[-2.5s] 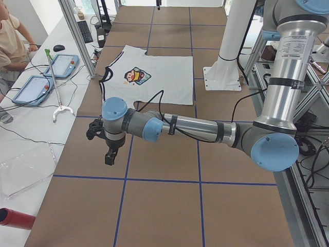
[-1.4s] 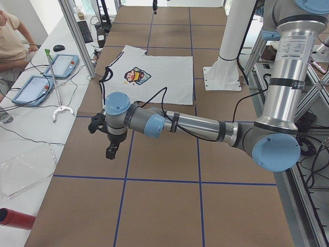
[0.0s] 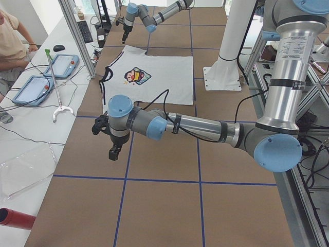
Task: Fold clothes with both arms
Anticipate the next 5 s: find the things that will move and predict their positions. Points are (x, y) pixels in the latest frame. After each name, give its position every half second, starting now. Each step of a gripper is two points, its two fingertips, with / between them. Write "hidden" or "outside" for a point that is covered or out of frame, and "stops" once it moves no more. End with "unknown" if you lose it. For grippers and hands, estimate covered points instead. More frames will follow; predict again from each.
robot's left gripper: (116, 158)/(124, 142) (116, 159)/(125, 144) (117, 159)/(126, 144) (119, 159)/(129, 143) (121, 160)/(130, 145) (122, 160)/(131, 145) (121, 159)/(131, 143) (121, 155)/(130, 140) (121, 154)/(130, 139) (121, 155)/(130, 140) (118, 144)/(125, 130)
robot's right gripper: (124, 44)/(126, 39) (125, 47)/(127, 42) (127, 48)/(128, 44) (127, 48)/(128, 45) (127, 47)/(127, 47) (126, 47)/(126, 47) (127, 55)/(127, 55) (122, 57)/(122, 57) (119, 56)/(119, 56) (117, 58)/(119, 55) (117, 48)/(121, 43)

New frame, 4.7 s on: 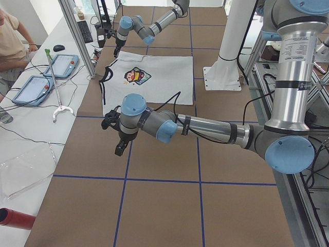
robot's left gripper: (120, 153)/(130, 138) (115, 138)/(121, 124) (115, 124)/(119, 111) (109, 120)/(112, 108) (107, 118)/(110, 107) (107, 117)/(108, 112) (106, 116)/(107, 113) (105, 106)/(105, 105) (112, 90)/(112, 90) (112, 87)/(112, 86) (112, 85)/(112, 85)
robot's right gripper: (116, 57)/(119, 53) (120, 41)/(125, 37) (135, 24)/(139, 22) (145, 19)/(148, 17) stops

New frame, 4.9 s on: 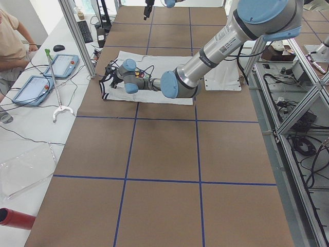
robot's left gripper: (112, 85)/(112, 85) (114, 81)/(116, 75) (127, 76)/(129, 68) (147, 85)/(149, 73) (162, 86)/(161, 73) (168, 87)/(166, 75) (168, 87)/(166, 74) (168, 86)/(167, 74) (169, 86)/(167, 74) (169, 87)/(167, 75) (175, 94)/(171, 81)
robot's right gripper: (145, 21)/(148, 18) (144, 23)/(147, 21) (150, 33)/(154, 30) (171, 47)/(176, 44) (187, 55)/(193, 52) (190, 58)/(196, 55) (190, 59)/(195, 56) (190, 59)/(194, 57) (189, 58)/(192, 57) (190, 58)/(191, 58) (190, 56)/(191, 56)

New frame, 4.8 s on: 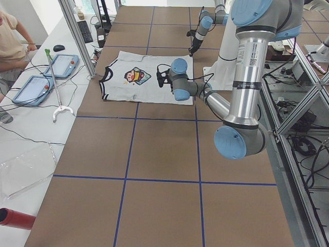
robot's left gripper: (172, 91)/(169, 78) (182, 97)/(177, 85) (192, 100)/(186, 91) (194, 104)/(188, 96) (194, 104)/(190, 98) (196, 105)/(192, 99) (196, 105)/(193, 100) (195, 104)/(193, 101) (194, 98)/(194, 98) (205, 88)/(205, 88) (208, 84)/(208, 84)
robot's right gripper: (190, 57)/(191, 56) (190, 54)/(190, 54) (190, 53)/(190, 53) (190, 53)/(191, 53) (190, 53)/(191, 53) (190, 53)/(191, 53) (190, 53)/(191, 53) (190, 53)/(190, 53) (190, 53)/(191, 53) (193, 52)/(193, 52) (194, 46)/(194, 46)

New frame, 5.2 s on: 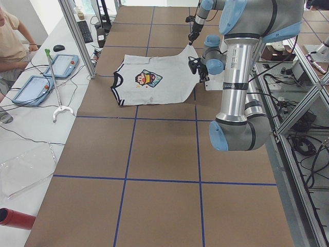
white printed T-shirt: (154, 79) (150, 79) (146, 79) (143, 80) (139, 80) stops
robot's left gripper: (200, 82)/(200, 82) (174, 81)/(173, 81) (150, 89)/(150, 89) (135, 94)/(135, 94) (127, 95)/(127, 95) (122, 99)/(122, 99) (121, 100)/(121, 99) (117, 99)/(118, 96) (121, 93)/(121, 89) (123, 89)/(124, 83) (122, 89)/(123, 83)
robot's right gripper: (189, 45)/(190, 45) (169, 46)/(169, 46) (147, 45)/(148, 45) (133, 48)/(134, 47) (128, 50)/(128, 50) (127, 51)/(128, 51) (126, 52)/(128, 51) (125, 50)/(129, 48) (137, 48)/(141, 46) (149, 53)/(154, 51) (155, 57)/(161, 55)

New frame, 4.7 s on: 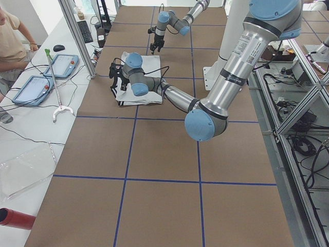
white printed T-shirt: (138, 80) (138, 80) (138, 80) (138, 80) (153, 76) (168, 72) (179, 69) stops
robot's left gripper: (122, 89)/(123, 83) (121, 89)/(123, 83) (121, 90)/(122, 84) (121, 91)/(122, 84) (125, 89)/(127, 82) (142, 85)/(143, 76) (159, 85)/(157, 77) (169, 89)/(166, 82) (175, 92)/(171, 85) (176, 96)/(172, 90) (175, 98)/(173, 93)
robot's right gripper: (152, 54)/(158, 52) (156, 57)/(161, 55) (157, 58)/(160, 56) (159, 57)/(159, 56) (174, 50)/(174, 50) (206, 50)/(206, 50) (211, 51)/(213, 49) (179, 45)/(185, 42) (161, 42)/(168, 40) stops

